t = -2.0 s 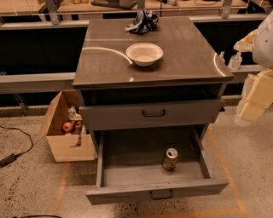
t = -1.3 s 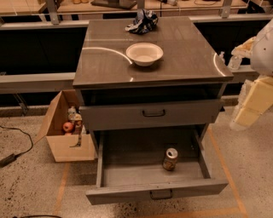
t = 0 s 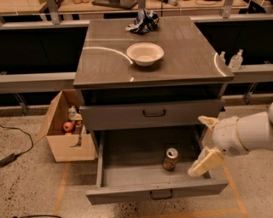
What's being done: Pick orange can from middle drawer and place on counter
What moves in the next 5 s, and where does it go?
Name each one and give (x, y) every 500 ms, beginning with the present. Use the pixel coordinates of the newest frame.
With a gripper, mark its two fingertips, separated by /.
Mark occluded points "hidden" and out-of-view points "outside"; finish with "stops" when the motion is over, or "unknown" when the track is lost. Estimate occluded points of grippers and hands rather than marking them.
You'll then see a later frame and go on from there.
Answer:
orange can: (170, 159) (170, 159) (170, 159) (170, 159) (170, 159) (170, 159) (170, 159) (170, 159) (173, 158) (177, 156) (182, 155)
white gripper with yellow fingers: (191, 174)/(199, 118) (182, 179)/(191, 128) (182, 181)/(190, 133) (184, 180)/(191, 135) (185, 174)/(191, 133) (181, 172)/(188, 135) (175, 171)/(183, 137) (170, 169)/(177, 140) (171, 166)/(176, 142) (174, 162)/(180, 143) (177, 158)/(183, 144)

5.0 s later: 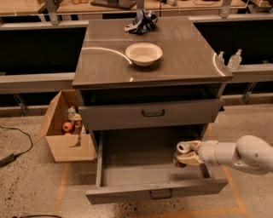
orange can: (182, 155) (191, 143) (200, 122) (204, 99) (202, 80) (204, 59) (207, 40) (198, 38) (189, 41) (184, 46) (181, 48)
white gripper with yellow fingers: (177, 158)/(183, 144) (186, 148)/(193, 132) (195, 126)/(203, 109) (200, 102)/(208, 85) (200, 83)/(208, 65) (202, 61)/(210, 43) (203, 41)/(212, 23) (194, 40)/(202, 23) (186, 43)/(193, 28) (180, 48)/(187, 33) (179, 55)/(190, 31)

